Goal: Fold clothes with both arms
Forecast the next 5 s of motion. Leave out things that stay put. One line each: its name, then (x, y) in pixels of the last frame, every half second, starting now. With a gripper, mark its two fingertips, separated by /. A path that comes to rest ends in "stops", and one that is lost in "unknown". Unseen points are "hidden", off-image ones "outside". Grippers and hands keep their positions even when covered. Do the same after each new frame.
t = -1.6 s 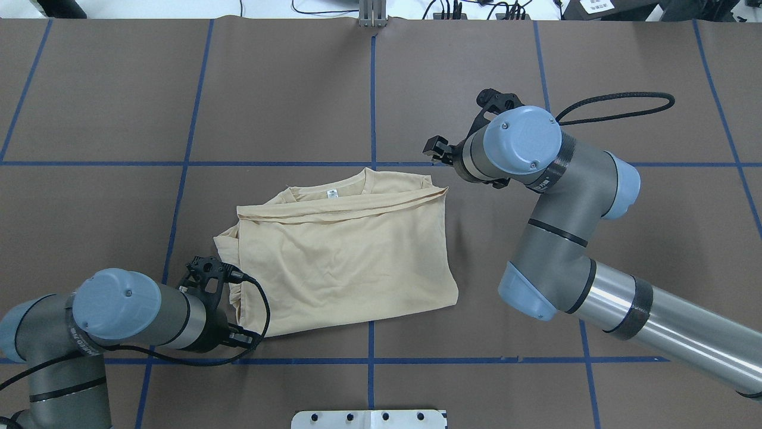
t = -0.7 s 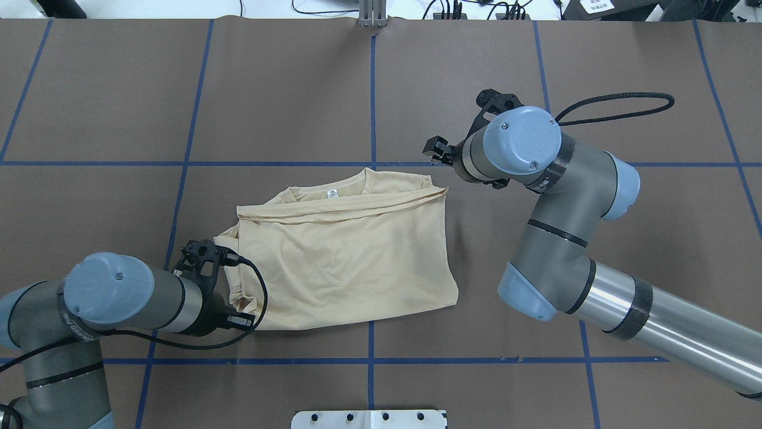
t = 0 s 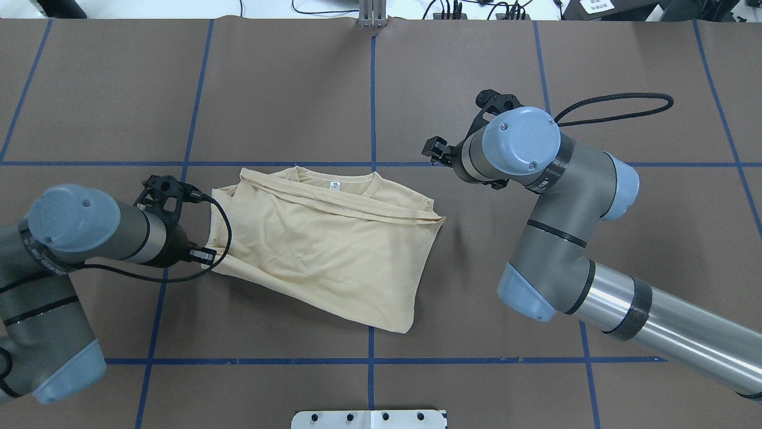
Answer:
cream T-shirt: (331, 242) (313, 221) (296, 200) (279, 180) (279, 180) (279, 180) (281, 181) (289, 184) (297, 187) (316, 196) (333, 210)
robot's left gripper: (201, 237)/(201, 237) (217, 122)/(217, 122) (241, 84)/(246, 87) (219, 92)/(248, 109) (216, 100)/(250, 119) stops
robot's right gripper: (435, 159)/(475, 178) (433, 159)/(473, 178) (430, 158)/(470, 178) (388, 149)/(425, 171) (344, 166)/(378, 185) (345, 192)/(364, 202) (346, 198)/(364, 206) (349, 202)/(362, 208) (364, 208)/(364, 208) (411, 232)/(412, 232) (401, 236)/(417, 243)

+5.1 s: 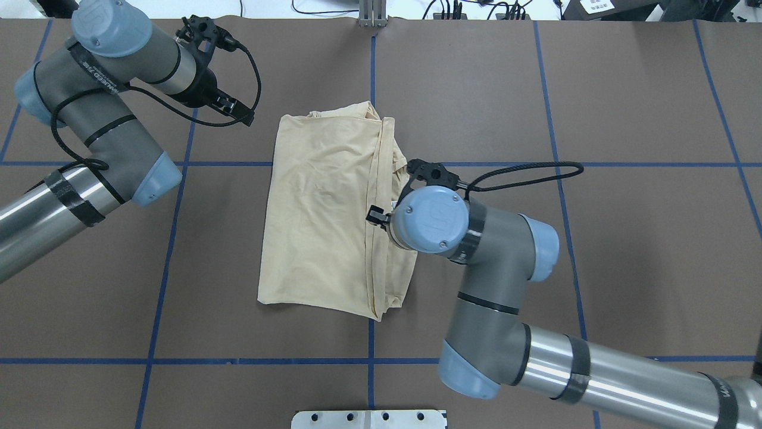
robot's left gripper: (216, 104)/(251, 122) (218, 107)/(252, 126) (219, 109)/(253, 127) (219, 109)/(253, 127) (220, 109)/(253, 127) (220, 110)/(253, 128) (220, 110)/(253, 128) (220, 110)/(253, 128) (219, 110)/(252, 128) (219, 110)/(252, 128) (222, 122)/(258, 136)
robot's right gripper: (389, 228)/(413, 237) (351, 213)/(393, 226) (364, 226)/(406, 230) (367, 231)/(409, 232) (365, 232)/(407, 233) (364, 237)/(406, 238) (367, 240)/(409, 240) (382, 243)/(424, 239) (407, 249)/(450, 244) (439, 245)/(483, 239) (426, 229)/(472, 230)

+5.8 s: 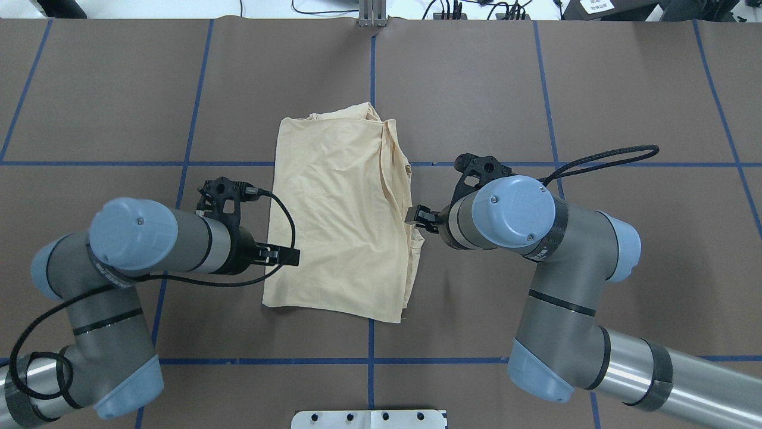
robot's left gripper: (254, 251)/(295, 256) (259, 281)/(296, 284) (264, 285)/(288, 287) (262, 289)/(285, 291) (263, 290)/(286, 292) (263, 290)/(287, 292) (263, 290)/(286, 292) (263, 294)/(286, 296) (262, 296)/(285, 298) (264, 296)/(285, 298) (271, 298)/(280, 299)

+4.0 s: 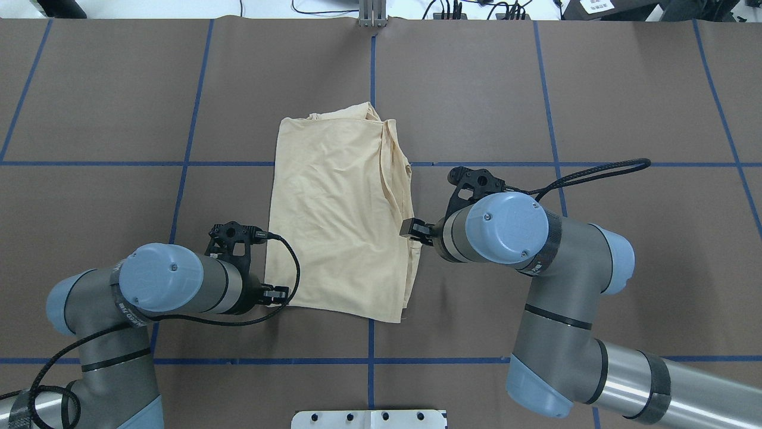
robot's left gripper: (262, 296)/(285, 298) (264, 296)/(285, 298) (274, 299)/(277, 299) stops
robot's right gripper: (414, 236)/(458, 250) (414, 237)/(458, 250) (414, 238)/(458, 251) (410, 248)/(452, 265) (405, 262)/(434, 282) (398, 266)/(419, 283) (398, 271)/(417, 286) (399, 275)/(414, 287) (399, 278)/(415, 289) (400, 279)/(414, 290) (403, 283)/(403, 284)

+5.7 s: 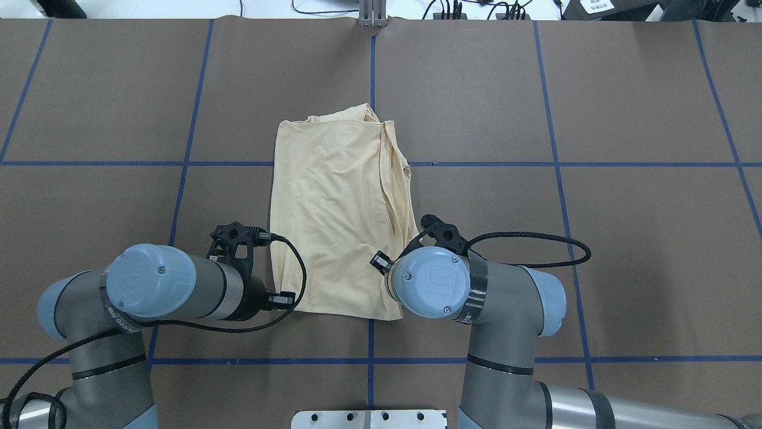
cream T-shirt: (341, 216) (347, 243) (354, 267) (352, 244) (352, 229) (352, 222) (351, 218) stops
robot's left gripper: (284, 302)/(285, 302) (293, 324)/(294, 324) (286, 336)/(287, 337) (292, 258)/(293, 258) (280, 202)/(281, 202) (279, 185)/(280, 185) (253, 157)/(274, 162) (211, 134)/(251, 151) stops
robot's right gripper: (397, 281)/(398, 281) (413, 302)/(414, 303) (424, 303)/(425, 303) (413, 237)/(413, 238) (408, 191)/(408, 191) (409, 173)/(410, 173) (405, 152)/(423, 164) (360, 176)/(400, 200) (339, 220)/(381, 236) (341, 210)/(383, 221) (355, 180)/(396, 188)

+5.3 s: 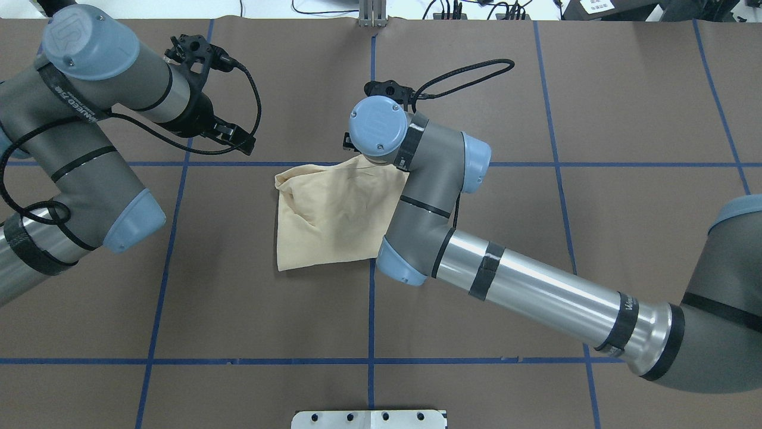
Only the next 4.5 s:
robot's left gripper: (210, 133)/(250, 150) (211, 136)/(250, 153) (197, 143)/(236, 161) (151, 155)/(191, 176) (91, 144)/(128, 171) outside/(3, 167) outside outside outside outside
robot's right gripper: (363, 151)/(403, 158) (362, 119)/(403, 127) (410, 124)/(454, 131) (559, 136)/(608, 134) (759, 174)/outside outside outside stops

